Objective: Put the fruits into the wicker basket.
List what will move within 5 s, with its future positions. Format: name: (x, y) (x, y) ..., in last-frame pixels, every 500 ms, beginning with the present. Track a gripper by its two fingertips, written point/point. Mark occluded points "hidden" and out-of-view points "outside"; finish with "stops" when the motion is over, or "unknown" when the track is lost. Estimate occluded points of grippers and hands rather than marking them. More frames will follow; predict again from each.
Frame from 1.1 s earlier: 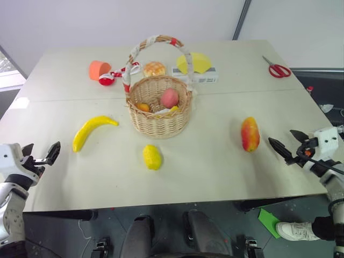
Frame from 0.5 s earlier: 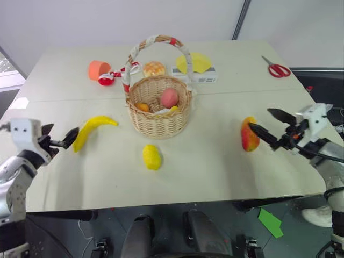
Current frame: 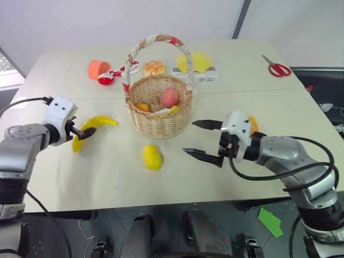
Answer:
yellow banana: (91, 128) (91, 127) (103, 115) (161, 84) (164, 102) stops
yellow lemon: (152, 157) (152, 157) (152, 157) (152, 157) (152, 157) (152, 157) (151, 153) (147, 135) (142, 116) (151, 87) (162, 103)
left gripper: (96, 129)/(76, 118) (94, 133)/(78, 125) (103, 118)/(94, 114) (161, 87)/(150, 78) (164, 100)/(148, 80) (133, 131)/(120, 114) (148, 143)/(133, 135) (147, 131)/(134, 123) (146, 118)/(136, 111) (157, 89)/(144, 78) (179, 116)/(165, 93)
right gripper: (182, 149)/(191, 123) (162, 153)/(171, 124) (163, 147)/(172, 117) (176, 134)/(187, 107) (179, 135)/(192, 110) (174, 145)/(185, 119) (167, 156)/(177, 131) (173, 155)/(182, 130) (178, 154)/(187, 129) (183, 145)/(193, 121) (217, 133)/(234, 120)

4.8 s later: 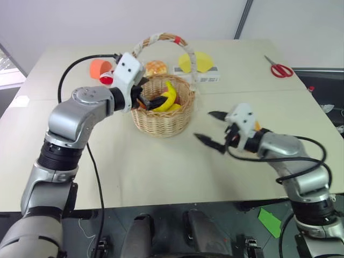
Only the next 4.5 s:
yellow banana: (164, 101) (163, 100) (163, 100) (163, 100) (161, 101) (162, 102) (161, 101) (162, 98) (236, 90) (272, 92)
yellow lemon: (162, 103) (162, 103) (162, 103) (162, 103) (162, 103) (162, 103) (162, 103) (165, 101) (234, 92) (269, 93)
red-orange mango: (250, 134) (250, 134) (246, 131) (243, 128) (199, 100) (158, 87) (151, 94) (154, 92) (227, 83) (264, 83)
wicker basket: (160, 99) (160, 99) (160, 99) (160, 99) (160, 99) (160, 99) (160, 99) (162, 96) (235, 87) (269, 87)
left gripper: (168, 98)/(149, 80) (196, 143)/(189, 113) (189, 143)/(182, 114) (182, 142)/(175, 116) (154, 127)/(140, 104) (139, 120)/(122, 100) (148, 105)/(130, 89) (152, 111)/(134, 95) (164, 111)/(146, 95) (165, 110)/(148, 95)
right gripper: (193, 134)/(208, 113) (253, 131)/(274, 131) (245, 128)/(262, 128) (238, 126)/(249, 125) (190, 102)/(204, 94) (151, 86)/(168, 68) (183, 87)/(203, 75) (189, 78)/(198, 76) (260, 87)/(267, 81) (296, 87)/(301, 80)

